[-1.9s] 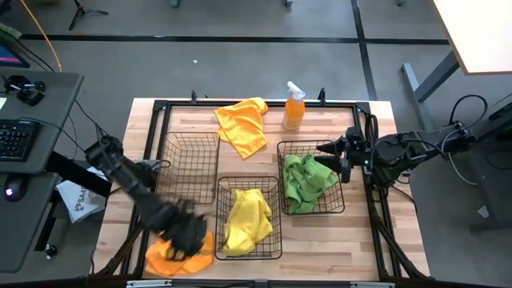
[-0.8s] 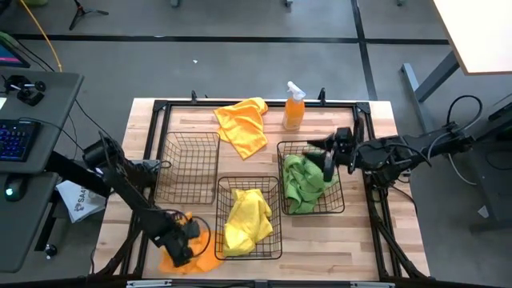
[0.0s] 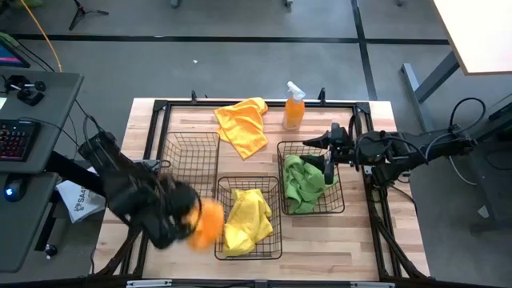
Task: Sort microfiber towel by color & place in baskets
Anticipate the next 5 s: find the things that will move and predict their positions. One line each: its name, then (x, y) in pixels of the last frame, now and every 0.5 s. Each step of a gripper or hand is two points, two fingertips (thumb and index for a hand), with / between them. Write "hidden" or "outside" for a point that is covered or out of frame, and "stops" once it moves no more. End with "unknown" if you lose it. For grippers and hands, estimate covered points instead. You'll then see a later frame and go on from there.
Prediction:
orange microfiber towel: (202, 223) (207, 154) (188, 171) stops
robot's left gripper: (195, 206)/(195, 206) (195, 155)/(195, 155) (178, 162)/(179, 162) (183, 153)/(191, 160) (213, 116)/(223, 122) (233, 100)/(241, 107) (238, 106)/(244, 112) (240, 109)/(247, 113) (242, 114)/(249, 120) (243, 118)/(250, 123) (245, 130)/(252, 136)
robot's right gripper: (300, 156)/(303, 143) (300, 146)/(305, 133) (301, 137)/(307, 124) (300, 146)/(306, 136) (301, 125)/(309, 117) (292, 128)/(298, 125) (293, 121)/(300, 118) (302, 99)/(312, 94) (294, 109)/(301, 102) (295, 105)/(301, 97) (295, 104)/(301, 99)

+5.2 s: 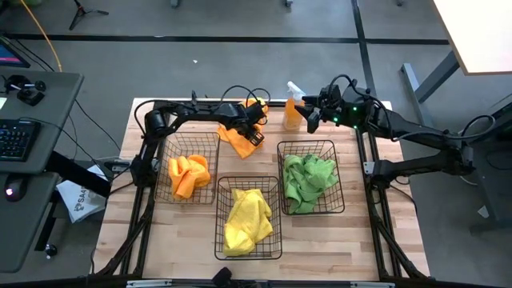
orange microfiber towel: (242, 128) (249, 106) (191, 113) (194, 166) (195, 173) stops
robot's left gripper: (245, 132)/(248, 134) (241, 94)/(241, 94) (193, 105)/(193, 105) (188, 151)/(188, 151) (185, 169)/(188, 171) (191, 142)/(199, 151) (213, 130)/(220, 138) (214, 137)/(214, 138) (207, 148)/(207, 148) stops
robot's right gripper: (295, 106)/(302, 99) (295, 102)/(302, 94) (296, 97)/(303, 88) (296, 99)/(303, 92) (295, 100)/(302, 93) (292, 107)/(296, 99) (291, 122)/(293, 113) (288, 127)/(289, 120) (290, 147)/(290, 147) (296, 158)/(296, 158) (326, 154)/(326, 154)

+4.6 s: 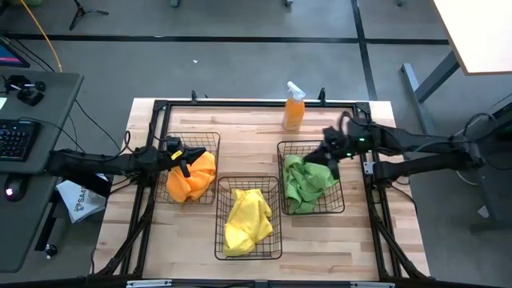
human hand: outside outside outside outside outside outside outside (7, 199)/(24, 184) (1, 188)/(10, 174) stops
robot's left gripper: (206, 150)/(206, 150) (206, 150)/(206, 150) (206, 150)/(206, 150) (206, 150)/(206, 150) (203, 148)/(203, 148) (197, 143)/(197, 143) (197, 144)/(197, 144) stops
robot's right gripper: (302, 159)/(302, 159) (328, 153)/(328, 153) (322, 163)/(322, 163) (319, 166)/(319, 166) stops

